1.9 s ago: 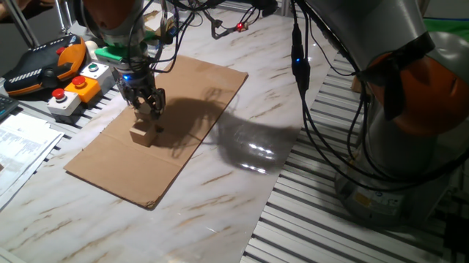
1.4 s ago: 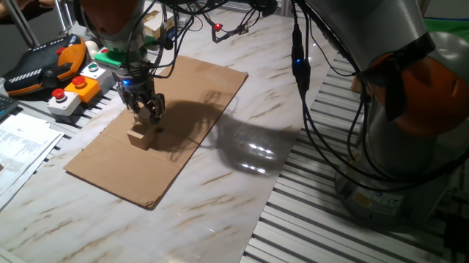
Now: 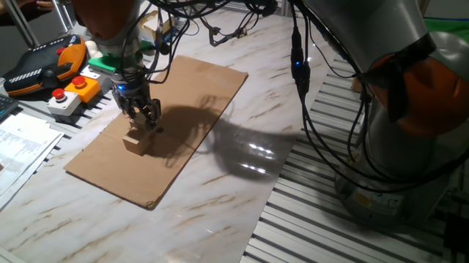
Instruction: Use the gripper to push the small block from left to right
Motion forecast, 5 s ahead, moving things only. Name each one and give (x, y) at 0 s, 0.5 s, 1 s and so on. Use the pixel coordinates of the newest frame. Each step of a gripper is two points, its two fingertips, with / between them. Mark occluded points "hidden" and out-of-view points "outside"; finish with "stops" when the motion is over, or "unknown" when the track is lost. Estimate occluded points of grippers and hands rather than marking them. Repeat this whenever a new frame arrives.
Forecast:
small wooden cube: (136, 142) (135, 143) (134, 145) (132, 147) (129, 150) (126, 154) (123, 157) (120, 160) (118, 162) stops
tall wooden block: (141, 126) (139, 127) (138, 129) (136, 131) (134, 134) (131, 137) (128, 141) (125, 143) (124, 145) stops
gripper: (136, 120)/(150, 125) (135, 121)/(149, 127) (133, 122)/(147, 128) (132, 123)/(146, 129) (130, 128)/(144, 133) (126, 130)/(140, 135) (123, 132)/(137, 138) (120, 134)/(135, 140) (119, 137)/(133, 143) (117, 139)/(132, 145) (116, 140)/(131, 146)

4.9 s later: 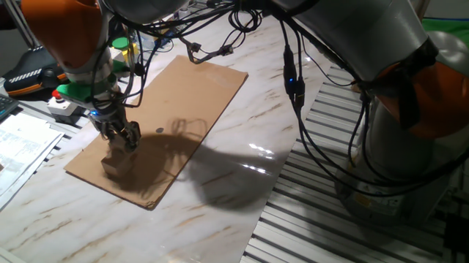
tall wooden block: (121, 148) (126, 145) (131, 135) (135, 130) (138, 123) (141, 114) (139, 110) (137, 110) (139, 108) (141, 110) (144, 114)
gripper: (116, 140)/(131, 146) (118, 138)/(134, 143) (124, 132)/(140, 134) (127, 128)/(144, 127) (130, 124)/(148, 122) (132, 112)/(150, 110) (131, 109)/(148, 106) (128, 109)/(145, 105) (130, 109)/(147, 104) (134, 110)/(150, 103) (135, 115)/(152, 108)

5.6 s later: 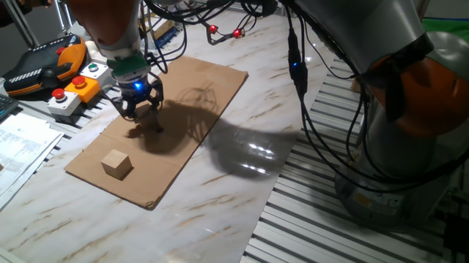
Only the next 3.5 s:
gripper: (137, 119)/(153, 112) (134, 117)/(156, 108) (129, 105)/(151, 96) (127, 94)/(149, 84) (131, 90)/(151, 81) (136, 90)/(152, 82) (143, 88)/(146, 86) (145, 86)/(145, 86)

